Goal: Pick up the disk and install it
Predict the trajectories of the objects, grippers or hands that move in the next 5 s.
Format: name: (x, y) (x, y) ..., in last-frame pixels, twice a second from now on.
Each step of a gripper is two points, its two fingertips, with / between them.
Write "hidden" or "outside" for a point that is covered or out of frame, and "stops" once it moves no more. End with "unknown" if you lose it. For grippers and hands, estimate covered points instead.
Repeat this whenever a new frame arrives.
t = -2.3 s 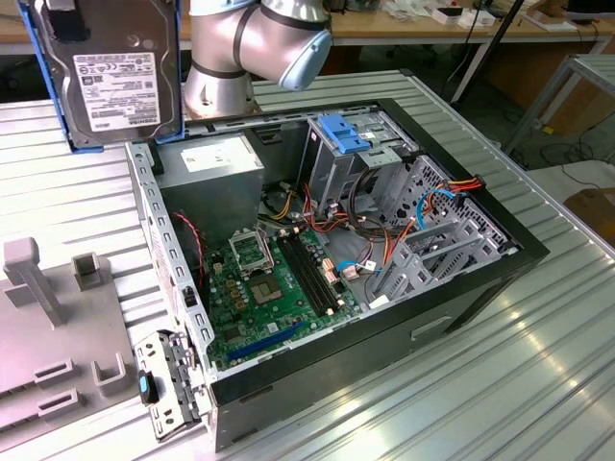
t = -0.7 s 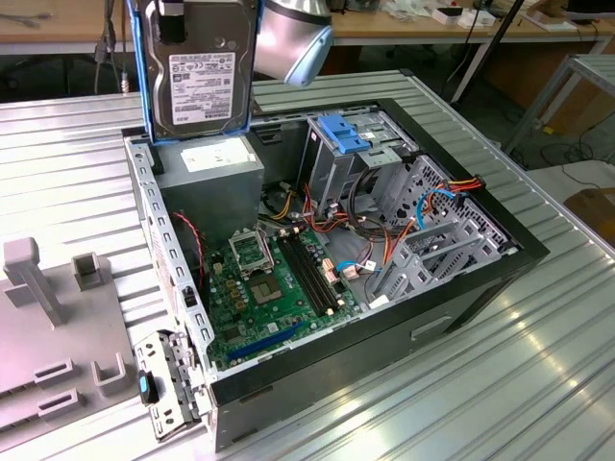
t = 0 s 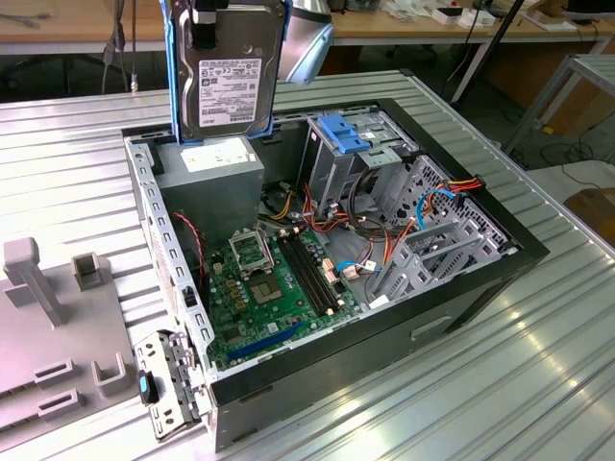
hard disk in blue caddy: (227, 67) (239, 75) (253, 82) (268, 87) (271, 90) (272, 91) (274, 93) (278, 99) (286, 109) (295, 120) (304, 131)
gripper: (193, 32)/(201, 47) (209, 40)/(218, 55) (226, 48)/(235, 63) (239, 55)/(249, 70) (242, 57)/(252, 73) (242, 58)/(253, 73) (243, 58)/(253, 74) (247, 64)/(257, 79) (254, 73)/(265, 90) (264, 83)/(276, 101) (276, 95)/(288, 113)

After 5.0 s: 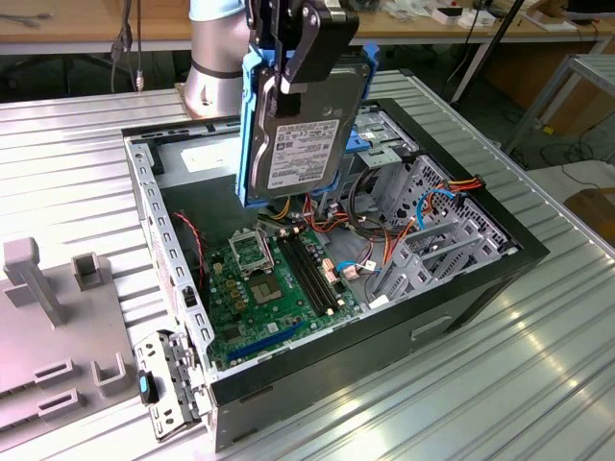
hard disk in blue caddy: (304, 131) (334, 136) (349, 142) (358, 149) (362, 151) (374, 158) (391, 163) (414, 165) (438, 168) (462, 173) (487, 177)
gripper: (276, 95)/(288, 113) (312, 102)/(326, 120) (325, 107)/(340, 125) (335, 114)/(350, 133) (336, 115)/(351, 134) (351, 125)/(367, 144) (368, 131)/(385, 151) (400, 131)/(417, 149) (430, 135)/(449, 154) (455, 147)/(475, 166) (484, 147)/(505, 165)

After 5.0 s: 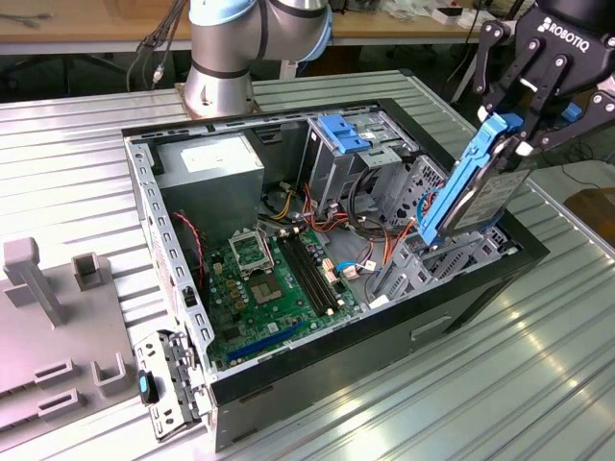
hard disk in blue caddy: (487, 177) (488, 183) (484, 187) (478, 191) (473, 194) (469, 198) (466, 201) (464, 203) (464, 204) (464, 204) (461, 208)
gripper: (484, 147)/(505, 165) (485, 153)/(505, 171) (480, 157)/(500, 174) (473, 160)/(492, 178) (470, 162)/(489, 180) (465, 167)/(483, 185) (461, 172)/(478, 190) (459, 175)/(476, 192) (459, 173)/(475, 191) (458, 173)/(474, 191) (454, 179)/(470, 196)

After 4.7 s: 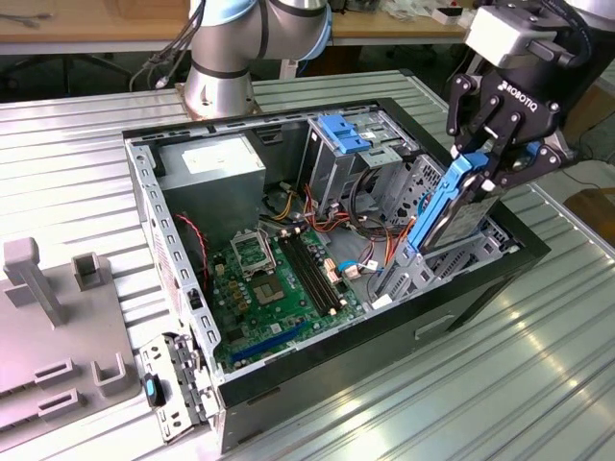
hard disk in blue caddy: (462, 206) (460, 209) (458, 213) (455, 218) (452, 223) (448, 228) (446, 234) (444, 236) (442, 239) (440, 242) (438, 245)
gripper: (456, 176)/(472, 193) (453, 180)/(469, 198) (452, 181)/(468, 199) (448, 187)/(463, 205) (443, 193)/(459, 211) (439, 200)/(453, 217) (437, 206)/(452, 223) (437, 209)/(452, 226) (437, 212)/(451, 229) (435, 218)/(449, 235) (434, 221)/(448, 238)

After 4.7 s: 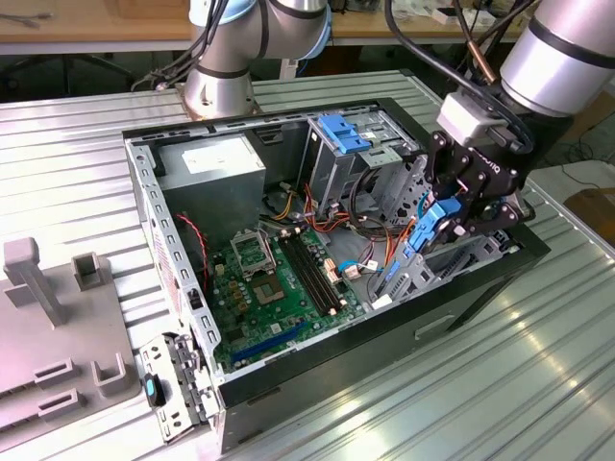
hard disk in blue caddy: (439, 243) (436, 247) (431, 255) (424, 264) stops
gripper: (435, 219)/(449, 236) (433, 224)/(446, 241) (431, 228)/(444, 245) (430, 228)/(444, 246) (429, 226)/(446, 247) (438, 228)/(447, 239) (453, 231)/(453, 232) (456, 232)/(456, 233) (461, 225)/(462, 226) (464, 225)/(464, 225) (466, 222)/(466, 222)

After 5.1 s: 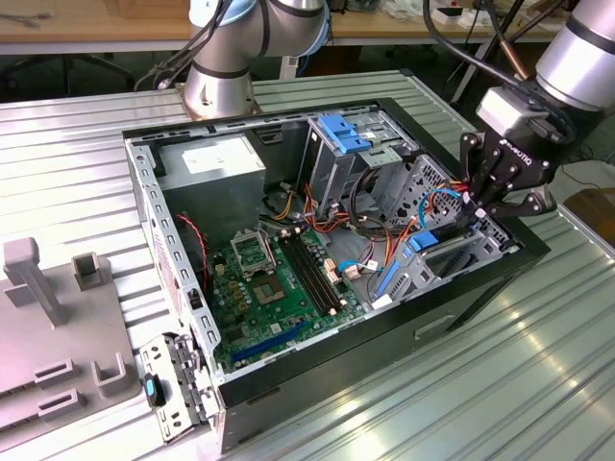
gripper: (468, 219)/(468, 220) (470, 217)/(470, 217) (475, 216)/(475, 216) (489, 209)/(489, 210) (492, 206)/(493, 206) (492, 204)/(493, 204) (491, 198)/(491, 198) (482, 188)/(493, 196) (478, 184)/(501, 200) (477, 183)/(501, 197) (471, 172)/(494, 185)

